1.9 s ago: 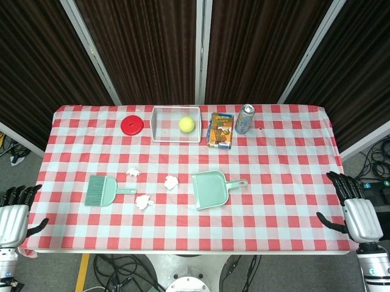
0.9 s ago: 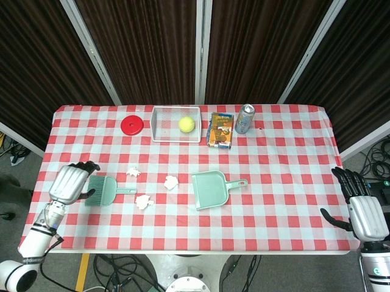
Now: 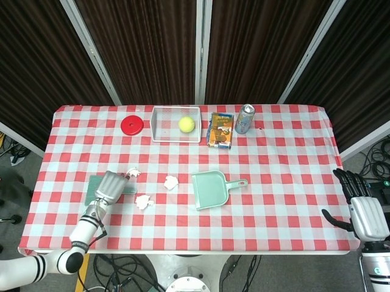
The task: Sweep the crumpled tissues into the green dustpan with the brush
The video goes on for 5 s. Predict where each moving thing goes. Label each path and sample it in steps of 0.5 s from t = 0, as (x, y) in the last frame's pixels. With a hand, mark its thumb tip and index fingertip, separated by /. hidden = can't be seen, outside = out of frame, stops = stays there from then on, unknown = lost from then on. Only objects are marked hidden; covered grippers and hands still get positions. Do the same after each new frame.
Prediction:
left robot hand: (123, 192)/(129, 177) (125, 193)/(131, 180) (125, 193)/(132, 180) (125, 194)/(133, 179) (123, 189)/(128, 177) (120, 189)/(123, 178) (118, 192)/(122, 181) (119, 193)/(122, 182) stops
right robot hand: (322, 210)/(333, 171) (324, 211)/(335, 172) (324, 212)/(336, 172) (324, 212)/(335, 172) (291, 203)/(291, 170) (258, 195)/(250, 169) (239, 191)/(230, 170) (236, 191)/(227, 171) stops

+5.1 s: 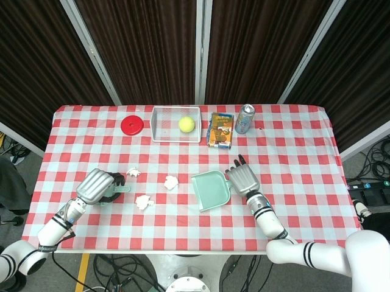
green hand brush: (109, 191) (109, 191) (107, 190) (112, 181) (138, 180) (161, 186) (178, 193) (159, 191) (154, 197) (177, 194) (184, 192)
green dustpan: (218, 190) (218, 190) (218, 189) (219, 188) (211, 189) (205, 187) (197, 188) (199, 189) (197, 190) (192, 193) (191, 193)
crumpled white tissue: (133, 173) (133, 173) (133, 173) (133, 173) hidden hidden hidden (179, 186) (179, 186) hidden hidden
crumpled white tissue: (171, 182) (171, 182) (171, 182) (171, 182) (171, 182) (171, 183) (181, 197) (181, 197) (180, 199) (191, 200) (191, 199)
crumpled white tissue: (144, 202) (144, 202) (144, 202) (144, 202) (144, 202) (147, 204) (154, 204) (154, 205) (155, 205) (178, 201) (180, 199)
left robot hand: (120, 194)/(124, 184) (120, 194)/(124, 184) (118, 192)/(121, 182) (122, 181)/(126, 170) (149, 180)/(152, 170) (171, 187)/(176, 177) (187, 195)/(193, 184) (168, 192)/(171, 181) (161, 196)/(163, 185) (185, 191)/(186, 180) (193, 189)/(194, 178)
right robot hand: (235, 190)/(226, 172) (233, 189)/(225, 172) (234, 189)/(225, 171) (236, 188)/(228, 170) (227, 188)/(220, 171) (219, 186)/(213, 170) (211, 186)/(205, 171) (213, 186)/(205, 171) (211, 186)/(204, 172) (207, 193)/(199, 175) (206, 193)/(198, 174)

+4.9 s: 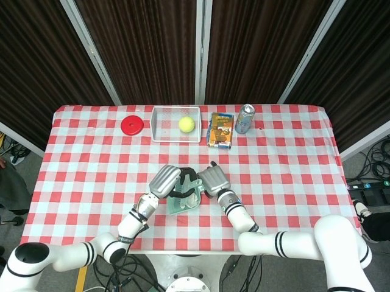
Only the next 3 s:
green hand brush: (185, 193) (180, 188) (172, 184) (148, 175) (132, 172) stops
crumpled white tissue: (181, 200) (178, 196) (176, 194) stops
left robot hand: (194, 190)/(195, 179) (189, 186)/(190, 175) (180, 183)/(182, 172) (159, 177)/(162, 165) (143, 172)/(148, 155) (117, 167)/(119, 143) (63, 193)/(61, 167)
right robot hand: (207, 193)/(198, 175) (206, 193)/(199, 174) (207, 194)/(199, 173) (231, 188)/(223, 158) (256, 186)/(249, 150) (281, 186)/(280, 151) (317, 200)/(324, 164)

